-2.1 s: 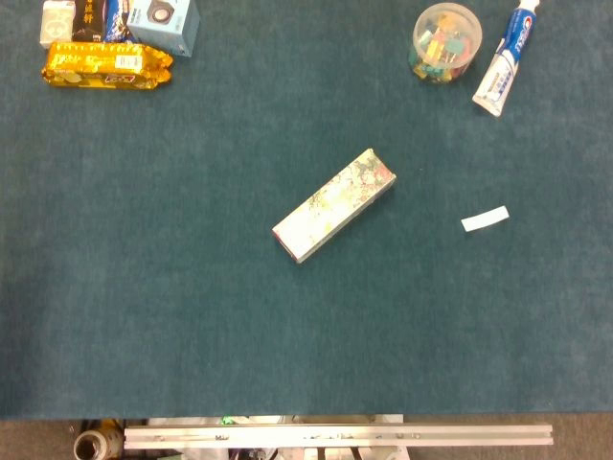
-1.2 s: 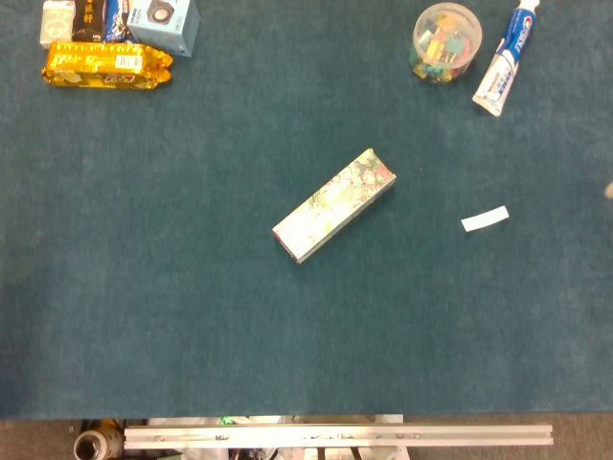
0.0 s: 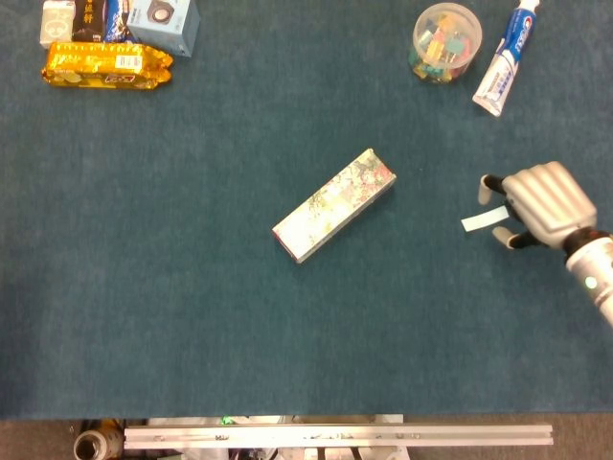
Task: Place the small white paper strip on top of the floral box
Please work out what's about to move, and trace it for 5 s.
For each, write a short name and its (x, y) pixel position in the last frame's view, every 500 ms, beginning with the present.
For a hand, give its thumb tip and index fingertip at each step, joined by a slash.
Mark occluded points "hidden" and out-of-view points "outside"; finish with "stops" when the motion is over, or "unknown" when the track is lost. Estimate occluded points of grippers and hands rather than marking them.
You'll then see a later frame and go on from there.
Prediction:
small white paper strip: (485, 218) (485, 218) (485, 218) (485, 218) (487, 218) (489, 216) (488, 216) (490, 217) (497, 221) (506, 223) (508, 214)
right robot hand: (494, 230)/(483, 202) (475, 237)/(466, 215) (468, 234)/(460, 212) (464, 232)/(456, 211) (467, 222)/(461, 206) (475, 213)/(469, 200) (474, 221)/(466, 194) (473, 220)/(468, 199) (479, 220)/(478, 207) (492, 217)/(493, 210) (497, 213)/(500, 208)

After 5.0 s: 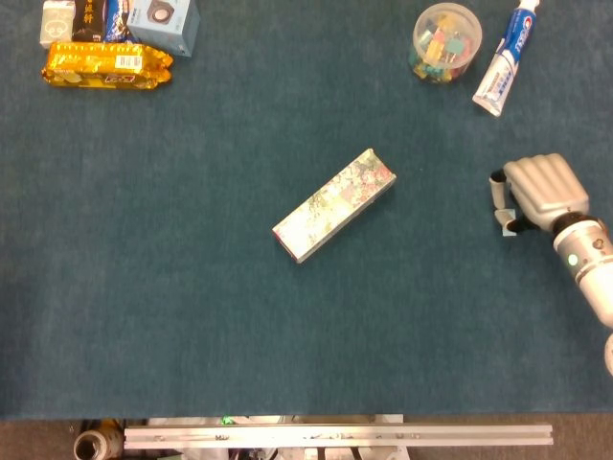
small white paper strip: (508, 214) (449, 200) (382, 194) (344, 187) (337, 195) stops
right robot hand: (497, 213)/(500, 208) (445, 202)/(450, 198) (381, 194)/(387, 189) (345, 188)/(349, 183) (330, 194)/(334, 189) (334, 193)/(338, 189) (336, 191)/(338, 185) (338, 192)/(333, 168) (344, 191)/(336, 126) (383, 157)/(381, 81) (502, 133)/(488, 116)

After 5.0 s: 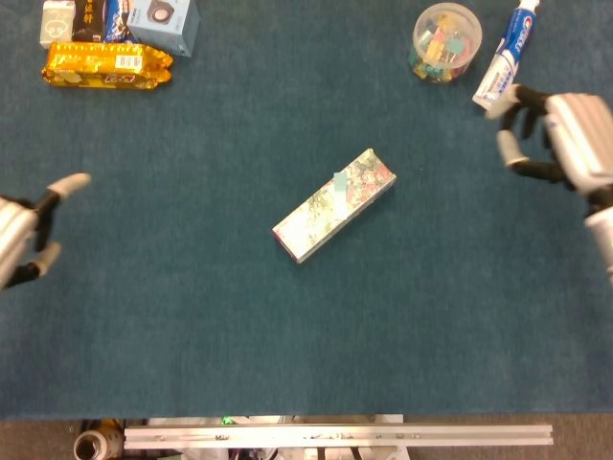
right robot hand: (502, 133)/(488, 116) (554, 120)/(542, 104) (562, 114)/(550, 98) (567, 106)/(555, 89) (576, 103)/(565, 80) (586, 100)/(575, 72) (592, 99)/(582, 69) (596, 99)/(587, 67) (602, 101)/(593, 68) (608, 102)/(601, 69) (611, 103)/(608, 68)
left robot hand: (57, 245)/(89, 178) (157, 235)/(210, 184) (233, 243)/(293, 209) (277, 244)/(334, 217) (284, 232)/(336, 205) (287, 232)/(337, 205) (288, 234)/(338, 208) (290, 238)/(339, 213) (294, 240)/(343, 215) stops

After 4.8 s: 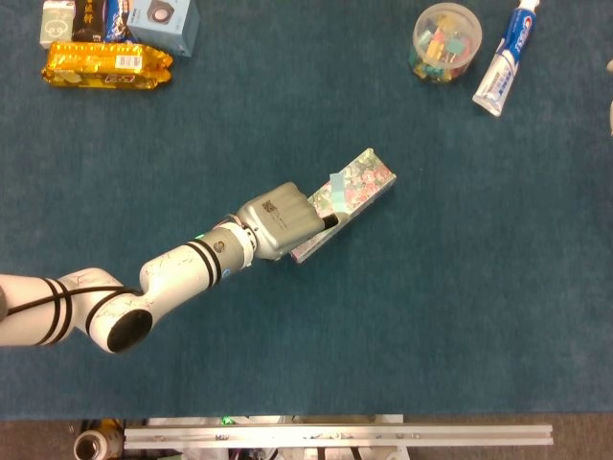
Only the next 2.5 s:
left robot hand: (298, 241)/(348, 217) (296, 236)/(345, 211) (291, 235)/(339, 209) (287, 234)/(336, 208) (288, 240)/(336, 213) (264, 218)/(319, 177)

